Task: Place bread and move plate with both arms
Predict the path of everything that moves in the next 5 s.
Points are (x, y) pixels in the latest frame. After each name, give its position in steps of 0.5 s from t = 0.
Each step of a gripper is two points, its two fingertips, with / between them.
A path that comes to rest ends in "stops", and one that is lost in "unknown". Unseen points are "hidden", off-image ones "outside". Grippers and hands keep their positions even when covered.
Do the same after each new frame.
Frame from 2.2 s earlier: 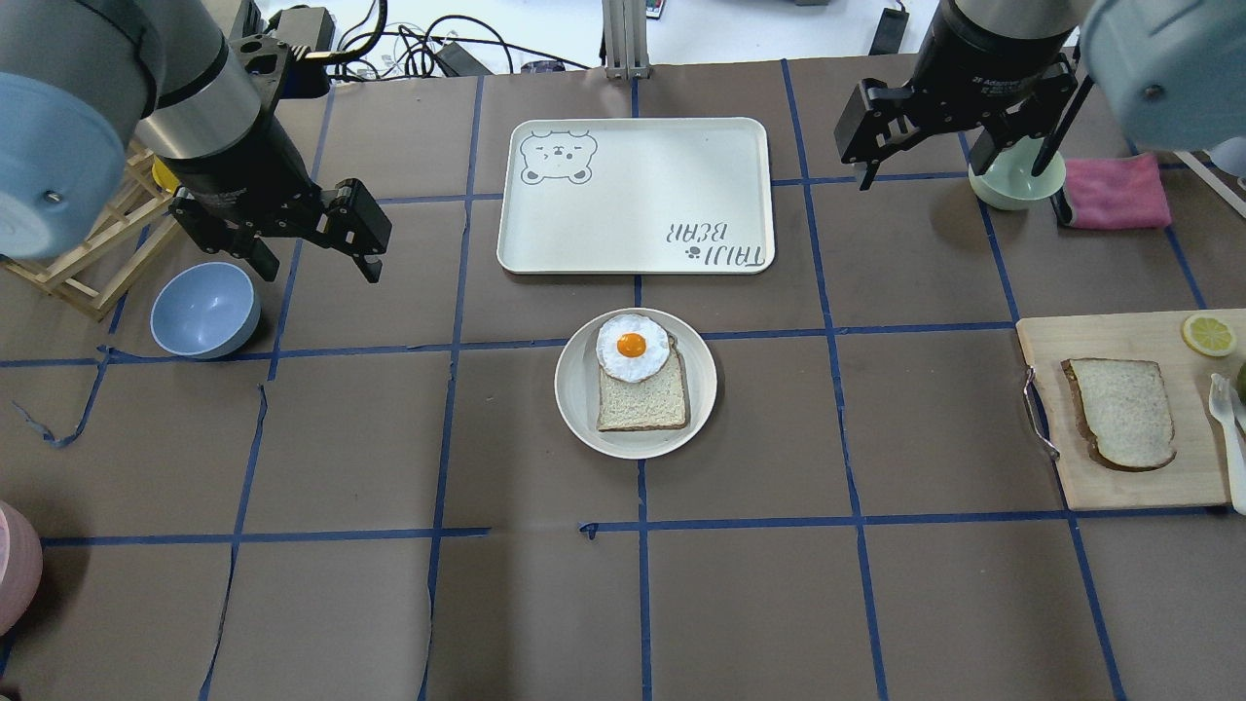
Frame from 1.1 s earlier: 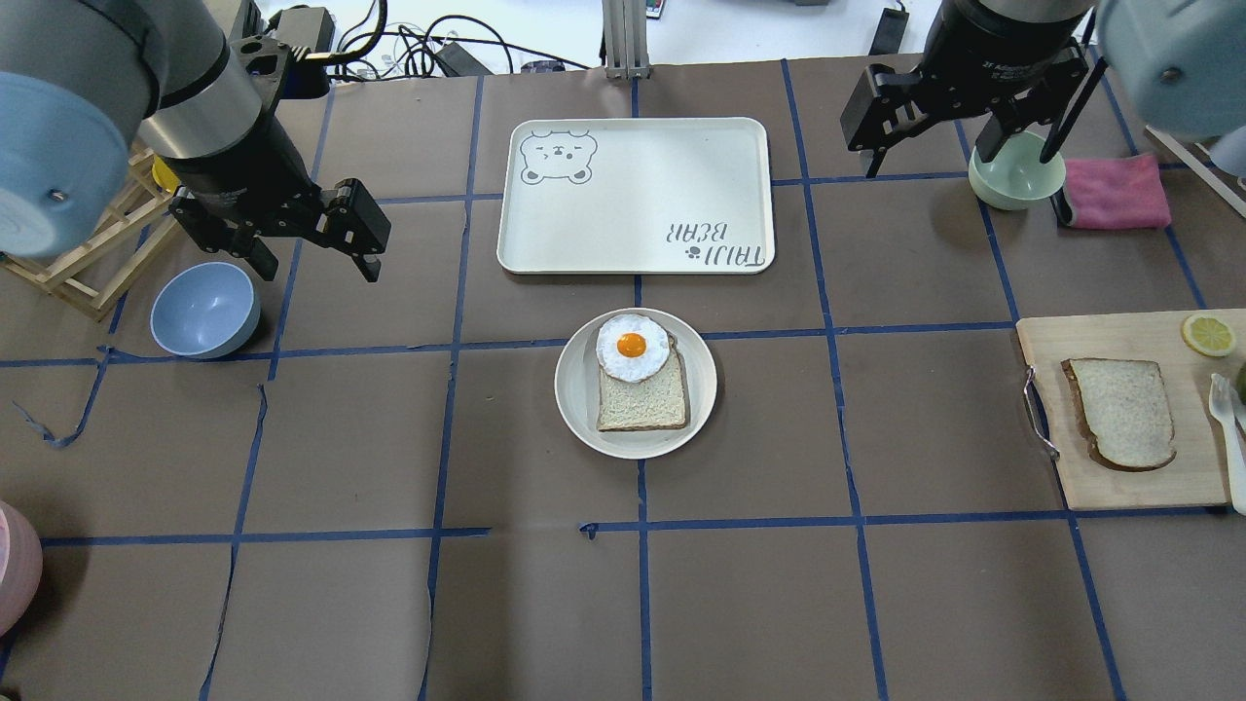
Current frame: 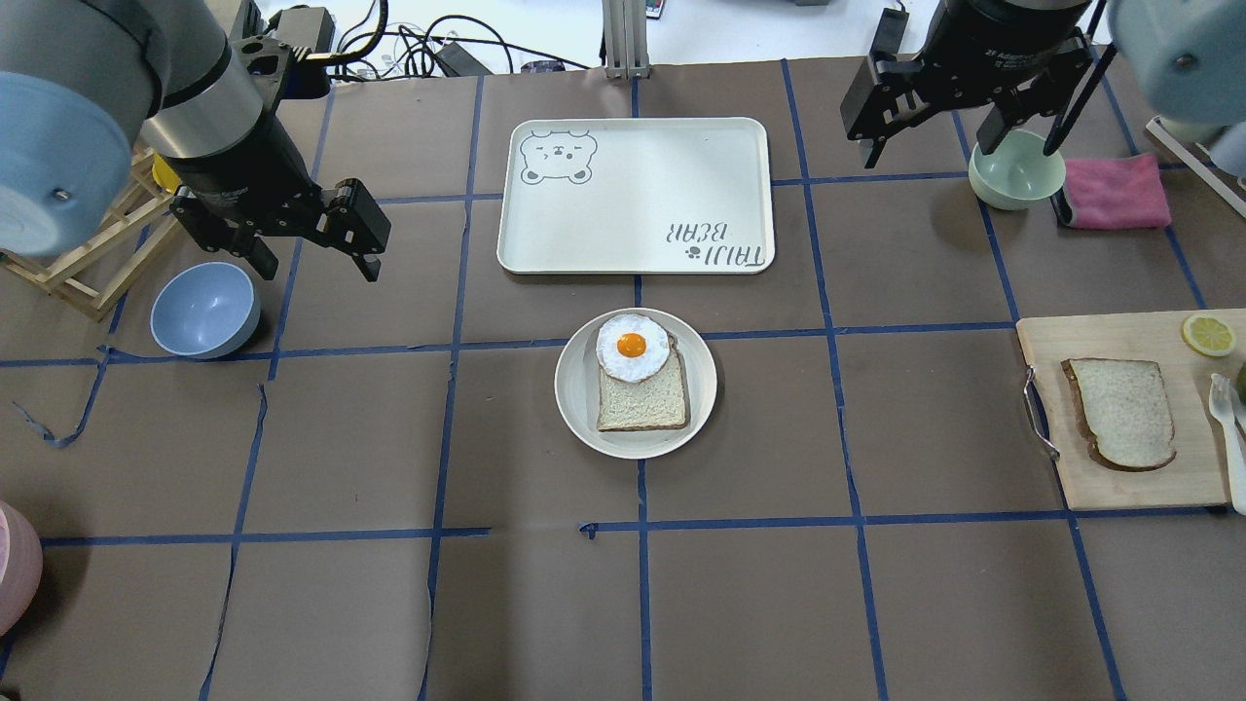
rounded bread slice: (1119, 413) (1119, 413) (1119, 413) (1119, 413) (1119, 413) (1119, 413) (1124, 414) (1137, 416) stops
robot's right gripper: (867, 161)/(975, 150) (863, 187)/(968, 180) (948, 260)/(1052, 254) (1051, 337)/(1144, 336) (1071, 373)/(1153, 368) (1071, 386)/(1144, 379) (1066, 394)/(1136, 389) (1087, 402)/(1131, 398) (1096, 401)/(1123, 399) (1094, 402)/(1116, 401) (1101, 402)/(1104, 402)

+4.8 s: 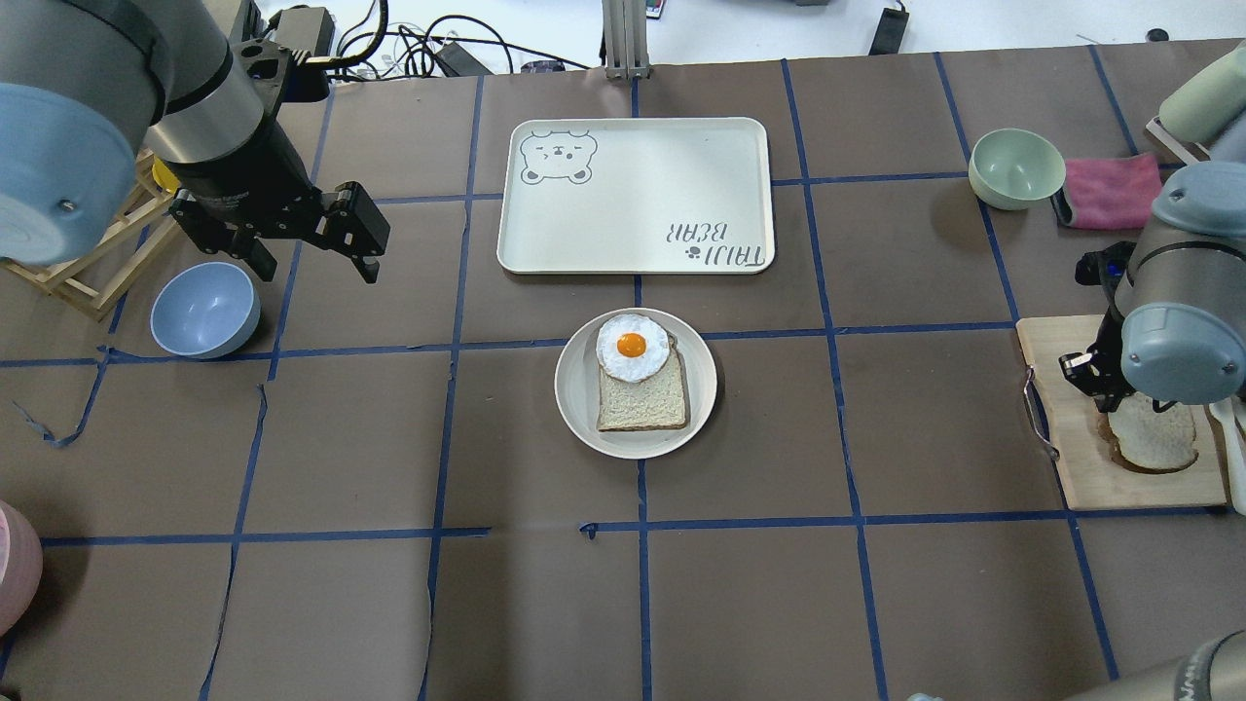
rounded bread slice: (1149, 417) (1145, 415) (1128, 388) (1021, 292) (774, 304) (652, 368) (647, 379) (647, 386) (650, 385) (648, 383) (635, 380)
robot's right gripper: (1102, 402)/(1106, 402) (1101, 399)/(1104, 399) (1102, 360)/(1105, 360) (1011, 238)/(1014, 237) (743, 272)/(746, 272) (624, 337)/(626, 337) (614, 358)/(616, 357) (618, 358)/(620, 358) (617, 363)/(621, 362) (594, 338)/(642, 338) (613, 257)/(693, 264)

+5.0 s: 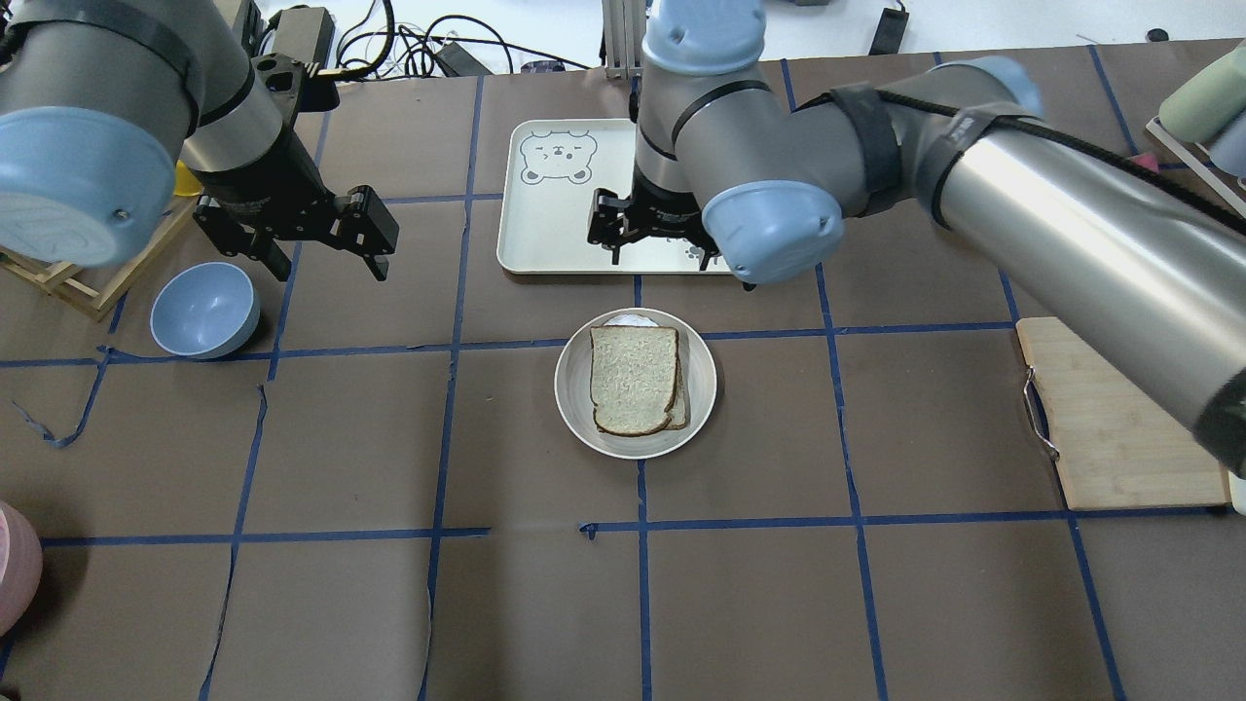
rounded bread slice: (635, 380) (635, 380) (635, 380) (635, 380) (635, 380) (635, 380) (638, 358) (643, 328) (630, 285) (629, 214) (639, 170)
round white plate: (635, 384) (635, 384) (635, 384) (635, 384) (635, 384) (635, 384) (637, 362) (641, 331) (628, 289) (627, 215) (637, 169)
square bread slice: (642, 388) (642, 388) (642, 388) (642, 388) (642, 388) (642, 388) (646, 365) (651, 334) (638, 291) (637, 219) (646, 174)
robot's left gripper: (290, 274)/(380, 273) (368, 297)/(446, 289) (464, 331)/(533, 321) (512, 355)/(568, 348) (529, 371)/(576, 365) (537, 381)/(571, 377) (566, 379)/(569, 378) (564, 340)/(567, 339) (547, 290)/(550, 290) (546, 212)/(549, 211) (562, 167)/(565, 166)
robot's right gripper: (621, 254)/(701, 260) (768, 239)/(857, 227) (782, 241)/(877, 227) (845, 219)/(949, 195) (852, 212)/(959, 193) (852, 214)/(959, 195) stops

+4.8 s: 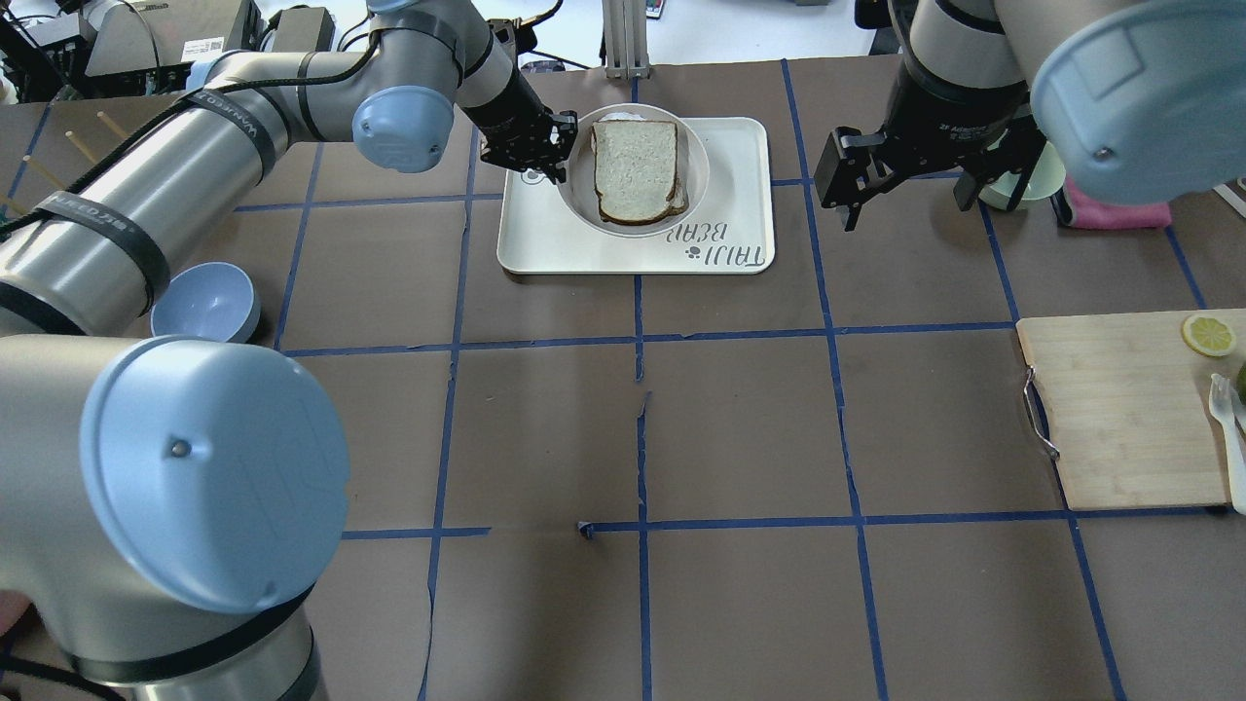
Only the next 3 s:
robot's left gripper: (555, 181)/(557, 180) (567, 172)/(569, 171) (565, 181)/(578, 177) (510, 170)/(569, 153) (414, 155)/(487, 139) (299, 179)/(387, 171) (277, 216)/(370, 210)

